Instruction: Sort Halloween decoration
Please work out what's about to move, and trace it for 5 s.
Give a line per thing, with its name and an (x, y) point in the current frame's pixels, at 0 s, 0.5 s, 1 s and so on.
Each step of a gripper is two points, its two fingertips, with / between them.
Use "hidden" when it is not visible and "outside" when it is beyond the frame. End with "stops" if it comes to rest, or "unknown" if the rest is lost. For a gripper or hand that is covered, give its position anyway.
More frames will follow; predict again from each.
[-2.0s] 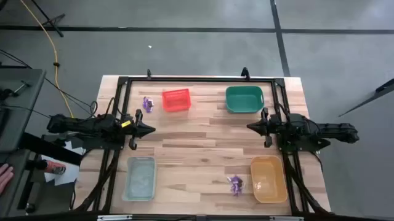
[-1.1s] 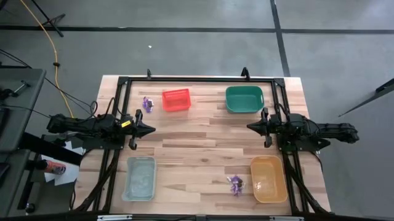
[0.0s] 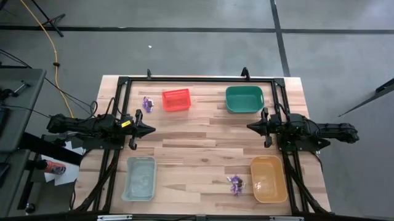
robot's right gripper: (247, 126)/(247, 126) (247, 126)/(247, 126) (247, 126)/(247, 126) (258, 106)/(258, 106) (245, 102)/(245, 102) (238, 140)/(239, 135) (244, 186)/(242, 176) (241, 187)/(240, 176) (239, 183)/(238, 173) (240, 182)/(239, 172) (240, 176)/(240, 166)

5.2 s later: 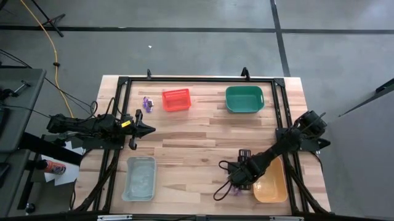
black toy spider: hidden hidden hidden (223, 142) (229, 115) (233, 98) hidden hidden hidden (247, 108) (247, 108)
robot's right gripper: (239, 175)/(240, 165) (240, 174)/(240, 169) (239, 174)/(239, 171) (226, 152)/(227, 149) (232, 105)/(233, 103) (238, 95)/(239, 94) (246, 99)/(248, 99) (245, 107)/(247, 107) (245, 107)/(249, 107) (240, 98)/(247, 97) (228, 81)/(232, 77)

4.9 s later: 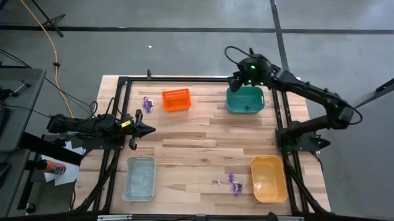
robot's left gripper: (155, 131)/(155, 131) (153, 127)/(153, 127) (152, 124)/(152, 124) (152, 124)/(152, 124) (151, 111)/(151, 111) (155, 106)/(155, 106) (155, 104)/(155, 104) (154, 101)/(155, 102) stops
robot's right gripper: (228, 78)/(233, 75) (234, 99)/(234, 96) (230, 111)/(230, 111) (230, 114)/(230, 114) (230, 113)/(230, 113) (231, 109)/(231, 108) (227, 115)/(225, 110) (240, 171)/(240, 163) (244, 190)/(243, 181) (240, 188)/(239, 179) (240, 190)/(239, 181)

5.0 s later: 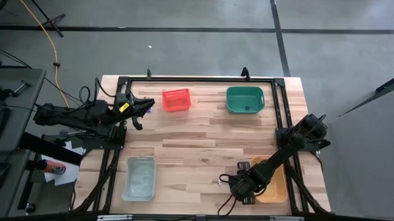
black toy spider: hidden hidden hidden hidden hidden (211, 134) (211, 121) (213, 103) (222, 83) hidden hidden
robot's left gripper: (155, 100)/(155, 102) (155, 100)/(155, 102) (155, 100)/(155, 102) (155, 100)/(155, 102) (155, 100)/(155, 102) (155, 100)/(155, 102) (159, 104)/(159, 106) (163, 108)/(164, 110) stops
robot's right gripper: (240, 190)/(239, 181) (239, 190)/(239, 182) (239, 187)/(239, 183) (240, 184)/(239, 181) (239, 177)/(238, 174) (212, 143)/(213, 140) (210, 108)/(211, 105) (210, 108)/(210, 106) (230, 78)/(232, 76) (242, 94)/(246, 94) (244, 101)/(247, 101)

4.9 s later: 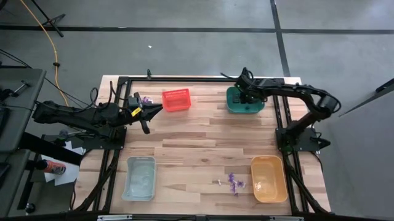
robot's left gripper: (163, 106)/(163, 107) (163, 106)/(163, 107) (163, 106)/(163, 107) (163, 106)/(163, 107) (163, 106)/(163, 107) (163, 106)/(163, 107) (163, 105)/(163, 107) (163, 105)/(163, 107) (163, 106)/(163, 107) (147, 82)/(151, 84) (141, 91)/(146, 92)
robot's right gripper: (243, 101)/(247, 101) (244, 101)/(248, 102) (245, 101)/(248, 102) (244, 102)/(248, 102) (240, 96)/(248, 96) (230, 93)/(233, 88) (224, 110)/(224, 109) (224, 113)/(224, 113) stops

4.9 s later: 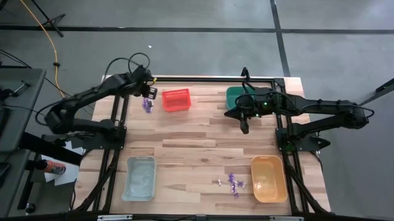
purple decoration cluster: (148, 104) (148, 104) (148, 105) (148, 106) (146, 108) (145, 110) stops
robot's left gripper: (141, 90)/(146, 91) (144, 99)/(149, 100) (146, 102)/(151, 102) (147, 102)/(152, 102) (146, 104)/(149, 105) (146, 104)/(149, 105) (151, 108)/(153, 110) (148, 107)/(151, 112) (146, 109)/(149, 114) stops

